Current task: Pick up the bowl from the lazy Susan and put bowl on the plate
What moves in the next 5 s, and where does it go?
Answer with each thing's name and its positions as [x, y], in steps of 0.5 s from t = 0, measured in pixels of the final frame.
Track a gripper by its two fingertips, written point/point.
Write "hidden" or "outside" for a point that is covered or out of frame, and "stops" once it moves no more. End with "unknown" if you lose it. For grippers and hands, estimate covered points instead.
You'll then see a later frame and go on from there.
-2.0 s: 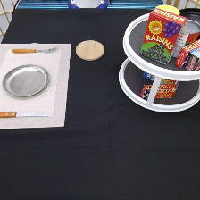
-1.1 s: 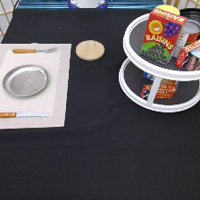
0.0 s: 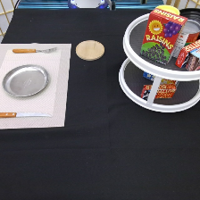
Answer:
black bowl: [193, 22] [193, 22] [193, 22] [193, 22] [193, 22] [189, 21] [183, 19] [180, 18] stops
red raisins box: [163, 37] [163, 37] [163, 37] [163, 37] [163, 37] [170, 38] [179, 41] [185, 42] stops
green and yellow canister: [163, 27] [163, 27] [163, 27] [163, 27] [163, 27] [165, 29] [168, 32] [171, 34] stops
gripper: [116, 9]/[140, 4] [118, 19]/[142, 8] [120, 26]/[142, 15] [122, 35]/[143, 24] [120, 40]/[140, 30] [118, 48]/[139, 37] [120, 53]/[142, 43] [119, 56]/[141, 46] [115, 37]/[139, 24] [111, 26]/[134, 13] [118, 33]/[139, 22]

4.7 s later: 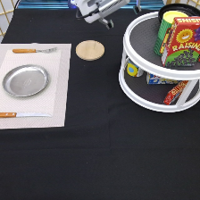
black bowl: [179, 18] [179, 18] [176, 18] [169, 18] [162, 20] [157, 23] stops
red raisins box: [186, 42] [186, 42] [189, 42] [196, 43] [198, 43] stops
green and yellow canister: [171, 34] [171, 34] [173, 35] [178, 36] [185, 36] [190, 35] stops
gripper: [113, 27]/[136, 14] [119, 36]/[139, 27] [118, 40]/[139, 32] [118, 46]/[139, 40] [119, 52]/[141, 47] [123, 59]/[146, 53] [117, 50]/[143, 42] [111, 24]/[139, 13] [114, 7]/outside [122, 9]/outside [123, 21]/[146, 13]

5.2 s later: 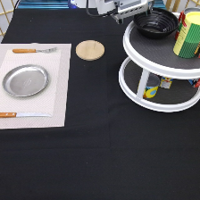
black bowl: [156, 23] [156, 23] [145, 16] [134, 8] [124, 1] [97, 7] [68, 13] [45, 29] [29, 44] [20, 57] [18, 72]
gripper: [123, 22]/[146, 15] [131, 20]/[142, 17] [133, 19]/[134, 19] [124, 2]/[124, 2] outside outside [52, 6]/[52, 6] [34, 20]/[34, 20] [26, 34]/[26, 34] [22, 46]/[22, 46] [21, 58]/[21, 58]

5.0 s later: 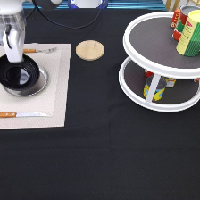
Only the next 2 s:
black bowl: [18, 72] [20, 74] [22, 75] [25, 74] [28, 74]
gripper: [21, 58]/[21, 58] [25, 64]/[25, 64] [26, 64]/[26, 64] [37, 63]/[38, 71] [39, 47]/[42, 63]

